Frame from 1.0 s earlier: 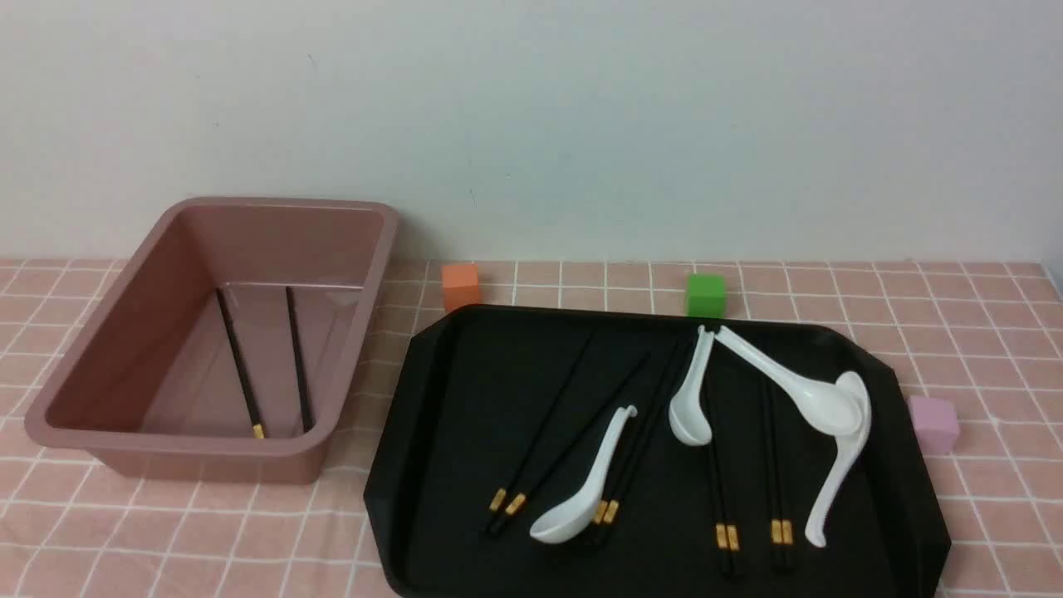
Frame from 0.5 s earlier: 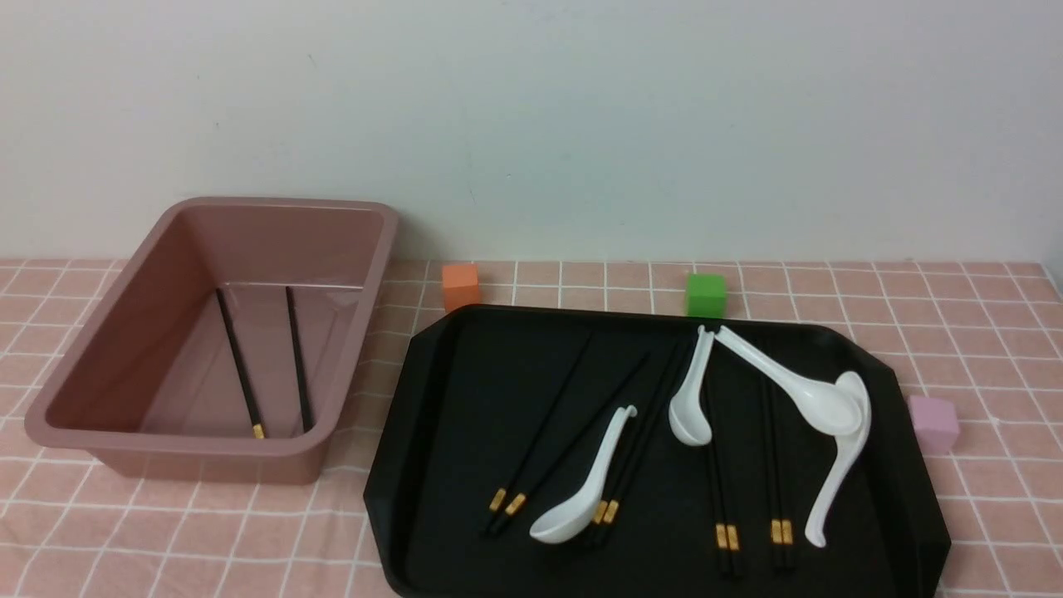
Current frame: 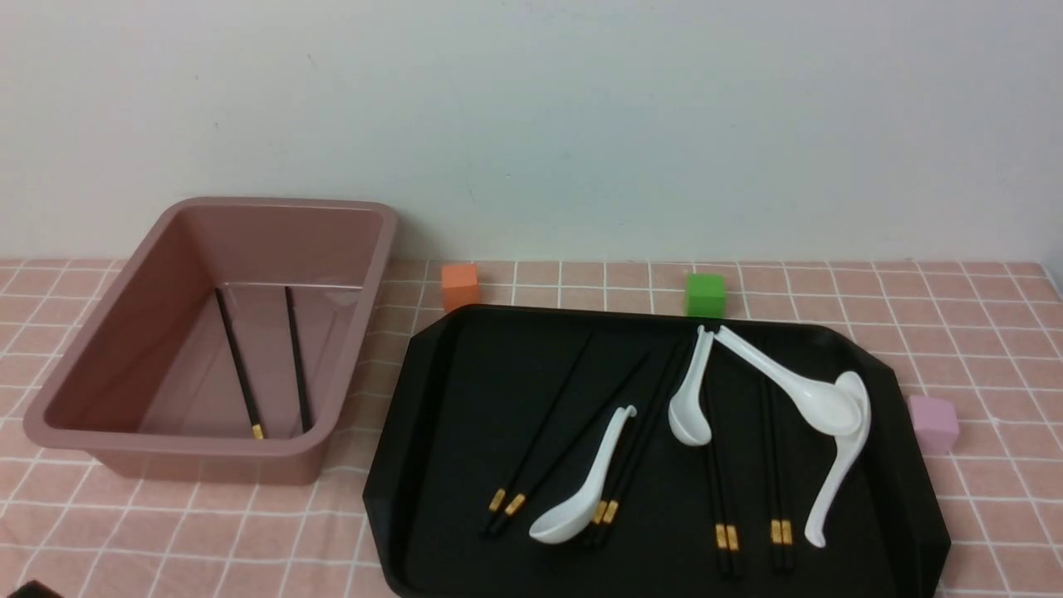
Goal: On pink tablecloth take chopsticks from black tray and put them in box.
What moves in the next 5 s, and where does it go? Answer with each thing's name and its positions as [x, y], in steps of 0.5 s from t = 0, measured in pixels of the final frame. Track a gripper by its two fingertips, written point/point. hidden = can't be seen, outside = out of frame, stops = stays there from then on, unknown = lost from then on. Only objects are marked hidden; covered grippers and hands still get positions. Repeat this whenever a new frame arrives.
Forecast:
black chopstick with gold band: [541, 429] [541, 429] [541, 429] [541, 429] [541, 429] [536, 425] [535, 425] [417, 314] [213, 286] [237, 325] [239, 339]
black chopstick with gold band: [571, 440] [571, 440] [571, 440] [571, 440] [571, 440] [553, 427] [548, 425] [425, 312] [221, 281] [247, 325] [256, 347]
robot's left gripper: outside [24, 544]/[25, 543] [265, 497]/[265, 497] [525, 480]/[531, 483] [512, 465]/[565, 491] [513, 466]/[541, 482] [516, 464]/[529, 471] [385, 364]/[402, 369] [197, 334]/[214, 336] [176, 328]/[233, 332] outside

